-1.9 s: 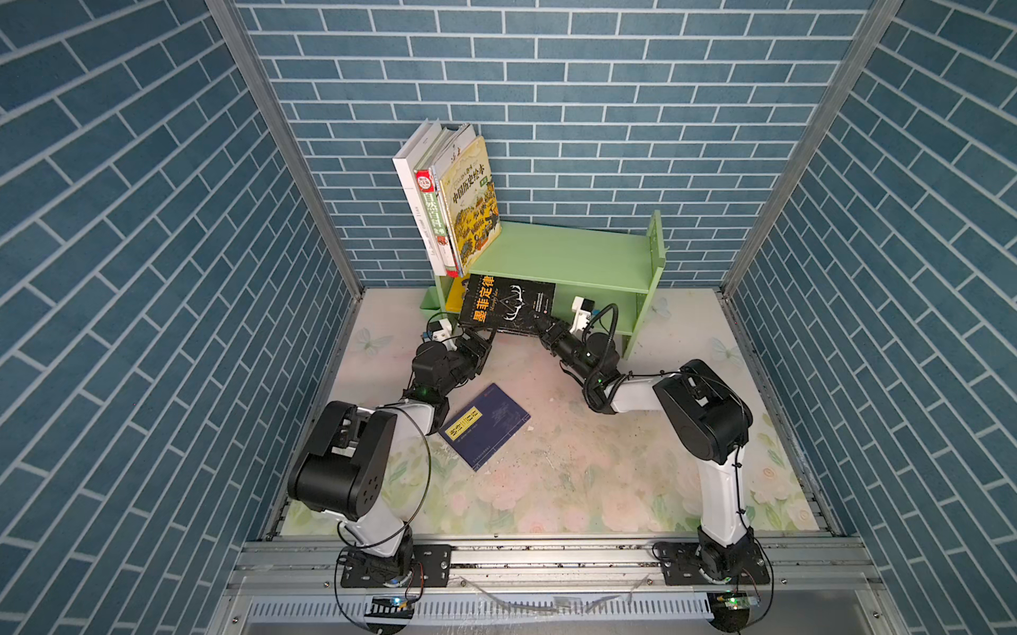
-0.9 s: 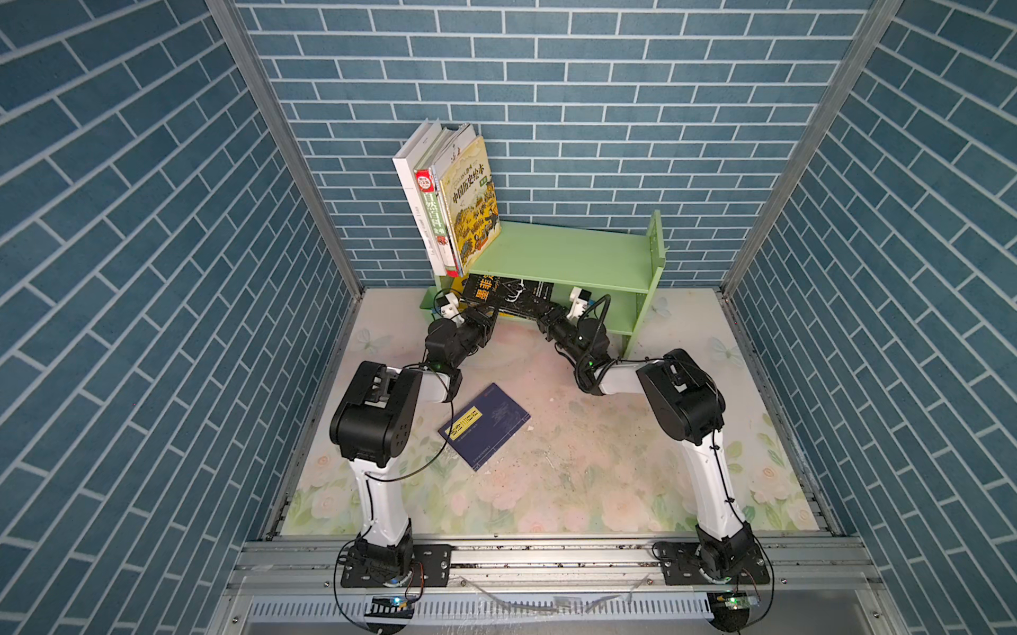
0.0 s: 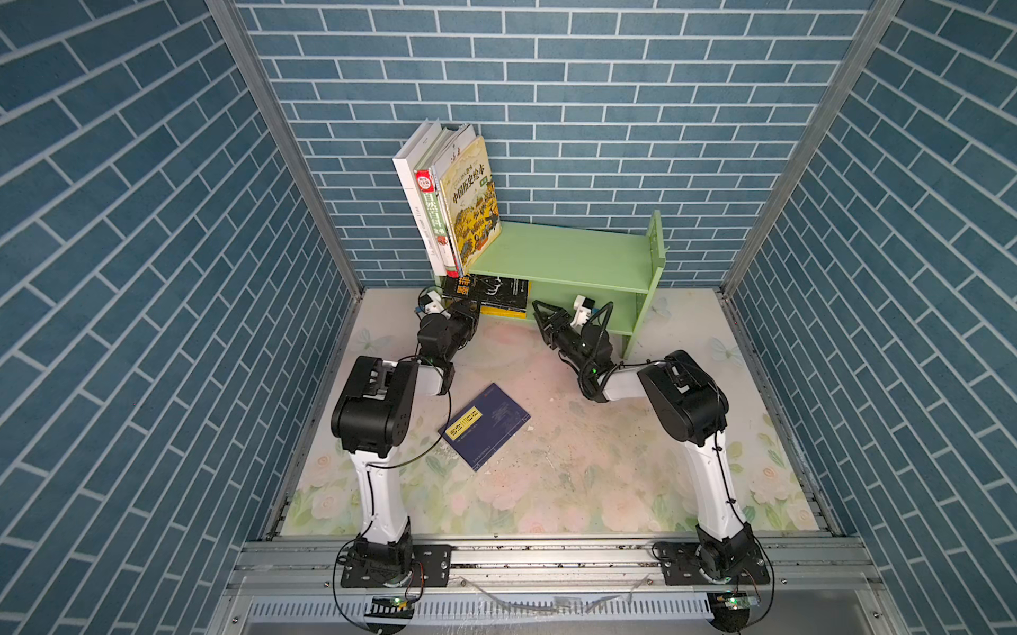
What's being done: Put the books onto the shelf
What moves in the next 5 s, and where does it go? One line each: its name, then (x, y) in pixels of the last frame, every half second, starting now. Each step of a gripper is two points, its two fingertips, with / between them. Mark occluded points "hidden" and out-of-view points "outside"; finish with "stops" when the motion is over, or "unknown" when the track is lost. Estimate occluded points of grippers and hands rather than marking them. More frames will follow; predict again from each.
robot's left gripper: (478, 298)/(479, 295) (480, 298)/(481, 295) (479, 305)/(481, 289) (475, 312)/(481, 288) (474, 316)/(483, 289) (475, 312)/(482, 285) (478, 312)/(484, 286) (477, 319)/(486, 290) (455, 348)/(477, 322) (424, 436)/(454, 409) (432, 467)/(461, 440)
robot's right gripper: (535, 302)/(536, 311) (535, 301)/(536, 311) (535, 301)/(536, 311) (535, 303)/(536, 313) (536, 304)/(537, 313) (535, 304)/(536, 313) (535, 304)/(536, 314) (534, 304)/(536, 314) (541, 333)/(547, 342) (523, 373)/(541, 377) (515, 399)/(535, 400)

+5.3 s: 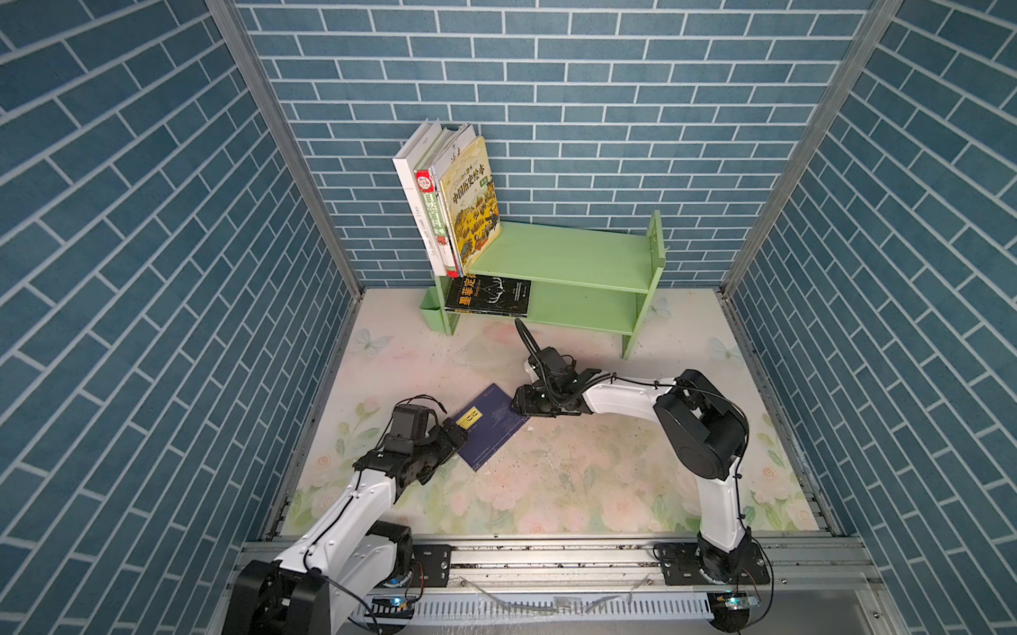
navy book with yellow label: (485, 425) (484, 423) (488, 413) (504, 415) (503, 418) (502, 418) (503, 418) (502, 416) (501, 406) stops
robot's left gripper: (440, 460)/(467, 433) (451, 443)/(473, 419) (462, 422)/(470, 414) (471, 406)/(474, 403) (462, 421)/(478, 407) (465, 447)/(484, 428) (493, 470)/(514, 447) (499, 451)/(521, 427) (482, 430)/(503, 405) (464, 439)/(487, 413) (468, 440)/(489, 411)
robot's right gripper: (510, 408)/(526, 409) (515, 415)/(522, 416) (519, 403)/(525, 405) (530, 404)/(546, 415) (532, 400)/(548, 411) (512, 379)/(531, 382) (494, 374)/(512, 376) (506, 395)/(524, 397) (521, 429)/(540, 430) (509, 387)/(533, 384) (508, 378)/(528, 377)

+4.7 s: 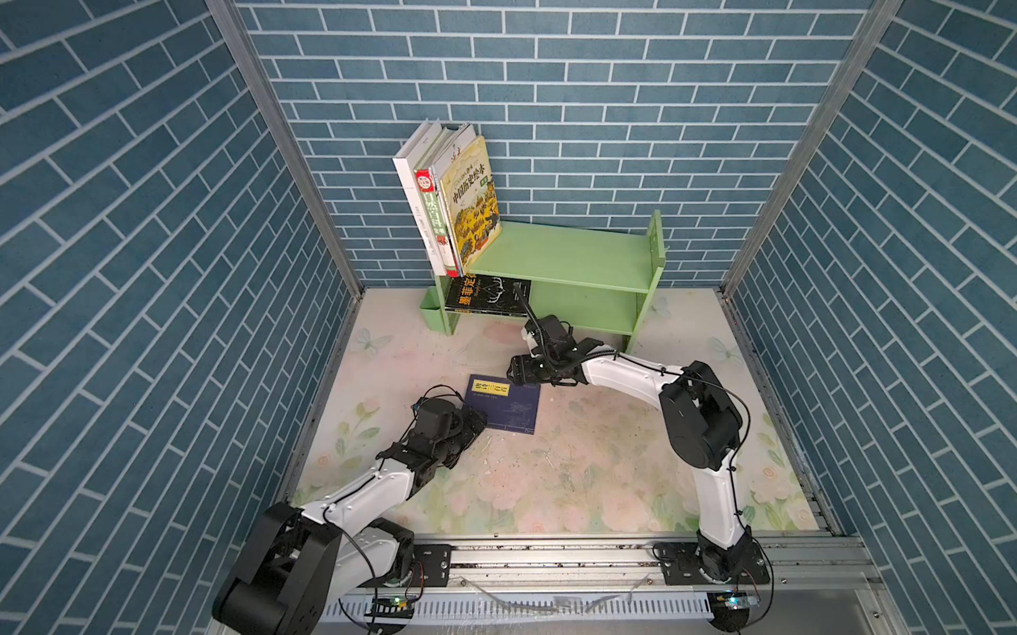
navy book with yellow label: (502, 403) (501, 405) (494, 394) (496, 389) (479, 393) (478, 395) (478, 395) (477, 393) (475, 388) (480, 370) (486, 349)
robot's left gripper: (464, 444)/(486, 416) (475, 430)/(494, 403) (481, 419)/(495, 398) (490, 414)/(497, 400) (499, 391)/(504, 379) (485, 400)/(495, 384) (452, 428)/(474, 409) (456, 425)/(478, 406) (466, 413)/(480, 394) (476, 395)/(477, 393) (476, 366)/(478, 364)
robot's right gripper: (508, 375)/(532, 373) (509, 386)/(525, 384) (509, 394)/(521, 393) (514, 386)/(524, 385) (504, 390)/(514, 390) (499, 399)/(508, 398) (505, 394)/(507, 394) (504, 393)/(505, 393) (501, 391)/(502, 391) (503, 391)/(508, 391) (521, 371)/(540, 371)

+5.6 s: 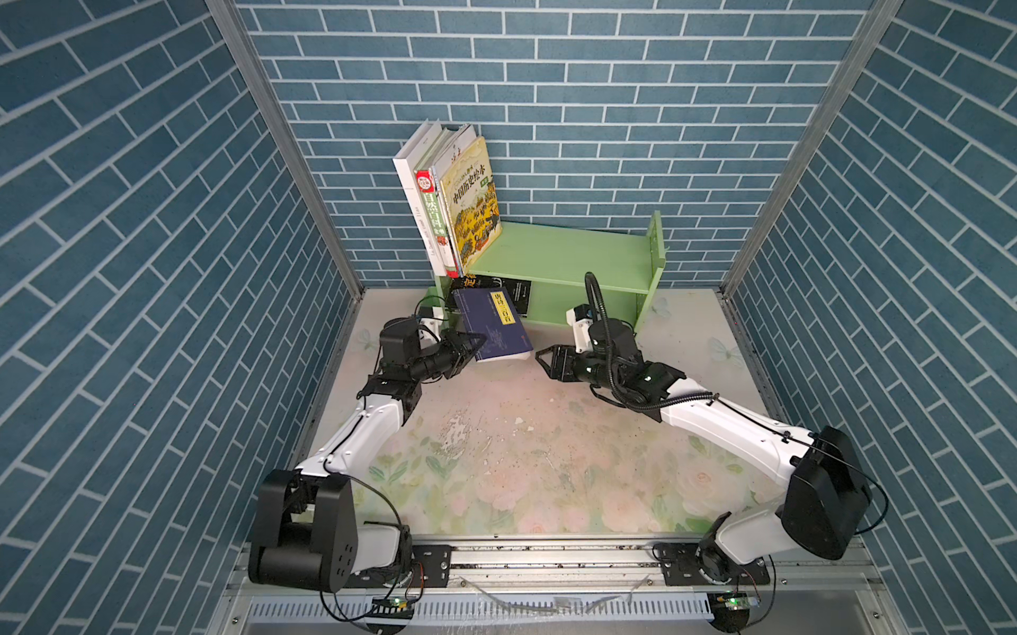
navy book with yellow label: (493, 324) (490, 303) (497, 294) stops
robot's left gripper: (485, 339)/(486, 337) (486, 316)/(487, 313) (497, 298)/(498, 296) (500, 294)/(501, 292) (500, 291)/(501, 289) (504, 305)/(509, 285) (487, 304)/(504, 277) (492, 330)/(514, 312) (499, 328)/(515, 318) (506, 320)/(518, 313) (502, 314)/(517, 308)
robot's right gripper: (537, 354)/(556, 355) (538, 342)/(556, 345) (533, 310)/(551, 315) (532, 303)/(549, 309) (537, 311)/(554, 318) (544, 308)/(561, 315) (538, 313)/(555, 320) (538, 313)/(554, 319) (542, 312)/(559, 318) (545, 317)/(562, 324) (546, 321)/(563, 327)

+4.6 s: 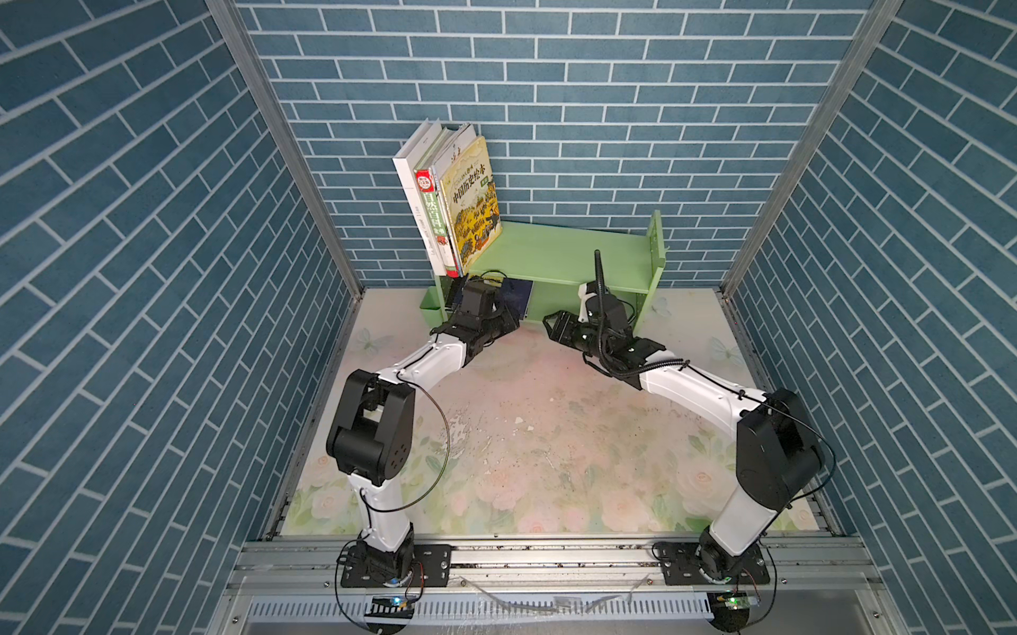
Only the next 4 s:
robot's left gripper: (506, 319)/(518, 313) (500, 313)/(516, 307) (489, 314)/(506, 307) (475, 308)/(491, 301) (465, 330)/(491, 317) (419, 361)/(458, 348) (372, 399)/(416, 385) (375, 391)/(416, 382) (386, 379)/(426, 374)
robot's right gripper: (545, 319)/(562, 325) (546, 321)/(563, 328) (546, 323)/(564, 330) (550, 320)/(568, 327) (567, 340)/(599, 348) (655, 373)/(699, 384) (692, 378)/(735, 391) (697, 381)/(738, 393) (685, 378)/(724, 387)

